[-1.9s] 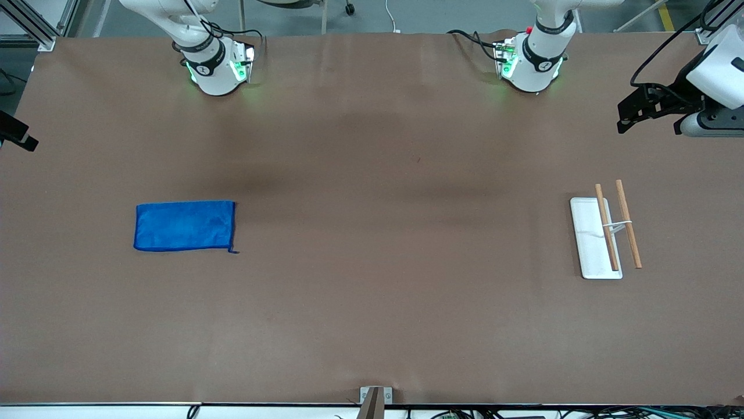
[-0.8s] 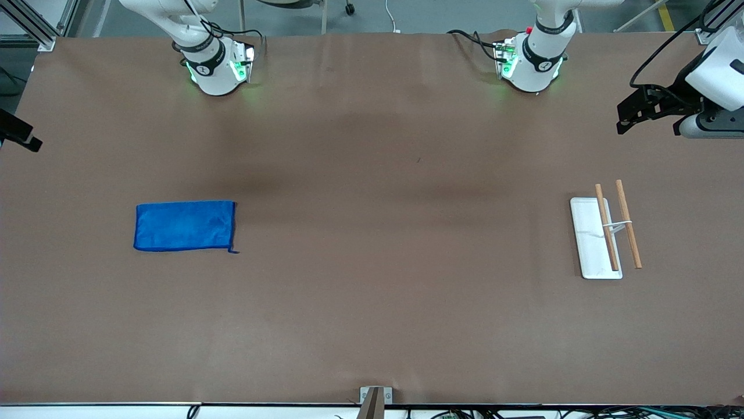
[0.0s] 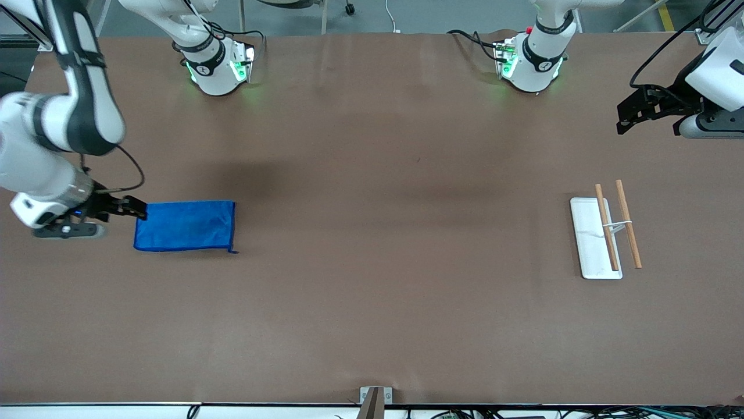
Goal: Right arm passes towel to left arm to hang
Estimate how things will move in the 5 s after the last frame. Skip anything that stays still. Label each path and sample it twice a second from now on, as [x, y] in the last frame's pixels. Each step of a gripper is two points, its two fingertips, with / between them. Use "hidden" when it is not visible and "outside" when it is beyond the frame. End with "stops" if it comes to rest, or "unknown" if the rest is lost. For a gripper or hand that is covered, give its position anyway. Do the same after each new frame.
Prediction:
blue towel: [185, 226] [185, 226] [185, 226] [185, 225] [182, 222] [198, 217] [259, 205] [346, 181] [411, 156] [436, 139] [443, 133]
robot's left gripper: [620, 130]/[672, 131] [620, 131]/[672, 132] [620, 131]/[671, 132] [620, 131]/[671, 132] [619, 132]/[670, 133] [614, 135]/[664, 136] [580, 129]/[623, 136] [517, 119]/[542, 132] [483, 121]/[491, 133] [464, 124]/[466, 137] [458, 128]/[456, 143]
robot's right gripper: [106, 218]/[142, 216] [152, 227]/[183, 224] [163, 225]/[191, 223] [173, 225]/[183, 224] [168, 218]/[173, 218] [179, 213]/[184, 213] [259, 203]/[262, 202] [342, 176]/[344, 174] [415, 144]/[415, 142] [438, 125]/[437, 121] [442, 119]/[441, 115]

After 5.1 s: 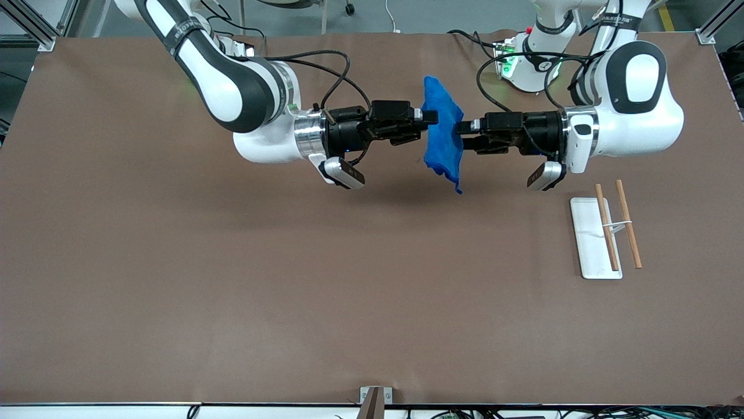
blue towel: [443, 133] [441, 133] [450, 136] [465, 146] [507, 179] [560, 208] [623, 223] [637, 221] [615, 223] [608, 225] [608, 225]
robot's left gripper: [456, 129]/[454, 144] [450, 135]/[449, 146] [465, 149]/[465, 149] [467, 148]/[467, 149] [504, 165]/[504, 165] [591, 199]/[592, 199] [650, 216]/[651, 216] [683, 210]/[684, 210] [676, 210]/[688, 211] [690, 210]/[729, 210] [644, 177]/[689, 180]
robot's right gripper: [443, 118]/[441, 115] [443, 118]/[442, 114] [443, 117]/[442, 113] [439, 133]/[436, 122] [361, 190]/[372, 181] [250, 241]/[276, 240] [108, 227]/[146, 233] [28, 153]/[73, 159] outside/[29, 134] outside/[38, 137] outside/[40, 139]

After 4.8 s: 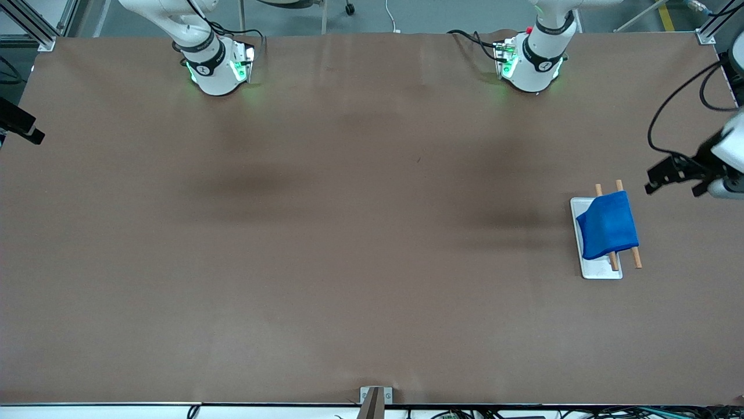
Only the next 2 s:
robot's left gripper: [649, 191]/[692, 193] [655, 147]/[706, 151] [663, 135]/[718, 139] [663, 132]/[717, 136] [661, 130]/[714, 134]

